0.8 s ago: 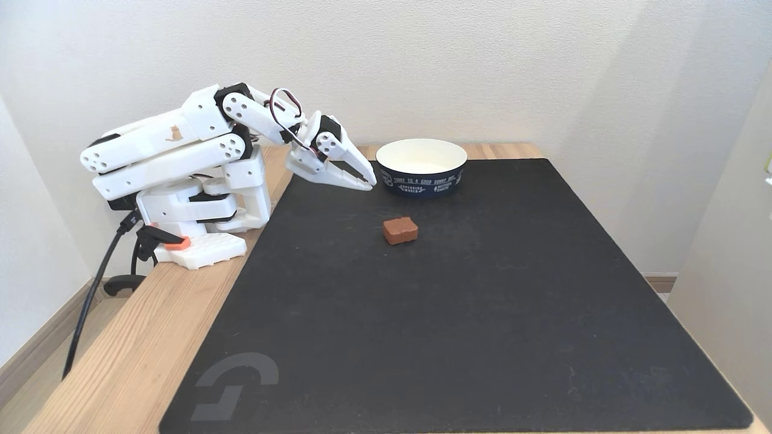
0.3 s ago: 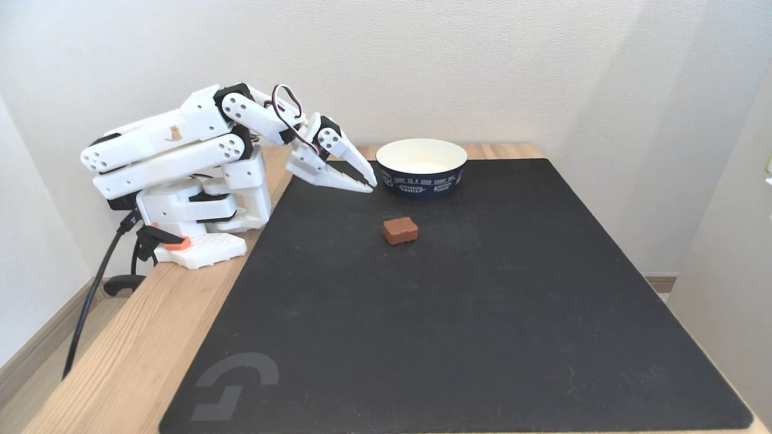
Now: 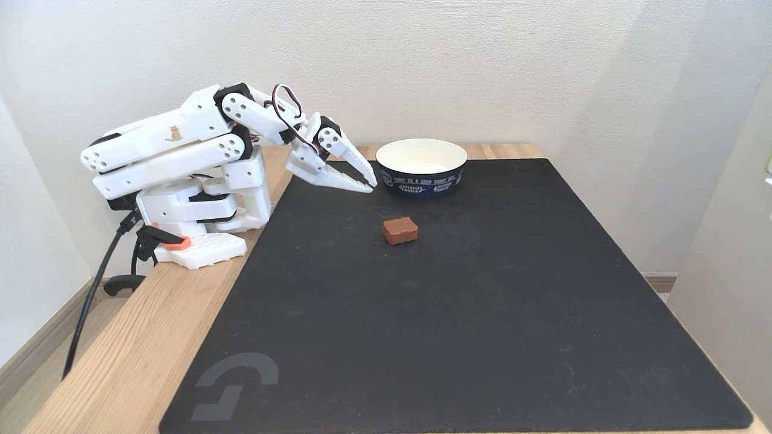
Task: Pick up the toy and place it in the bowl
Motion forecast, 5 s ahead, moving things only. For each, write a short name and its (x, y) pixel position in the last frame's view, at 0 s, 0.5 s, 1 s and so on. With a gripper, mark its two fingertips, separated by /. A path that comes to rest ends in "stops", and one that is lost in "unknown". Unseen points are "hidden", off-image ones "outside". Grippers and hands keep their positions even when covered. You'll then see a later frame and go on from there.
brown toy block: (401, 230) (401, 230) (401, 230) (401, 230) (401, 230) (401, 230) (402, 230) (402, 230) (401, 204) (399, 160) (406, 151)
white robot gripper: (372, 190)/(375, 184) (372, 190)/(375, 184) (372, 192)/(397, 158) (378, 209)/(419, 186) (382, 228)/(428, 207) (382, 232)/(433, 209) (383, 235)/(435, 213) (383, 237)/(424, 223) (385, 214)/(415, 197) (387, 174)/(407, 149) (393, 167)/(411, 140)

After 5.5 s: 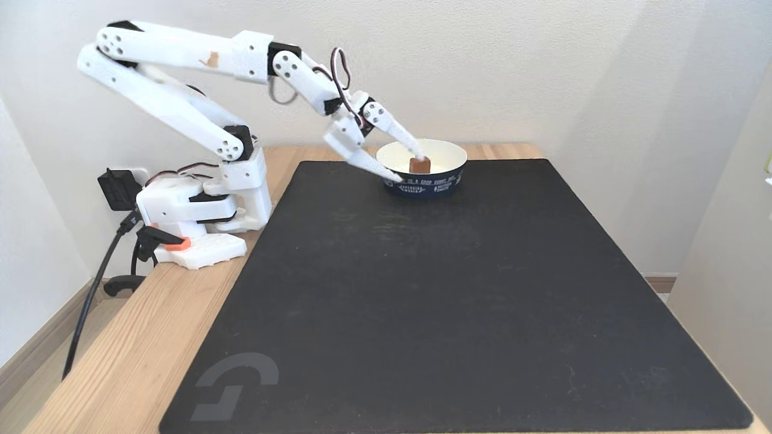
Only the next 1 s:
white robot gripper: (401, 181)/(423, 159) (376, 190)/(381, 186) (373, 189)/(376, 184)

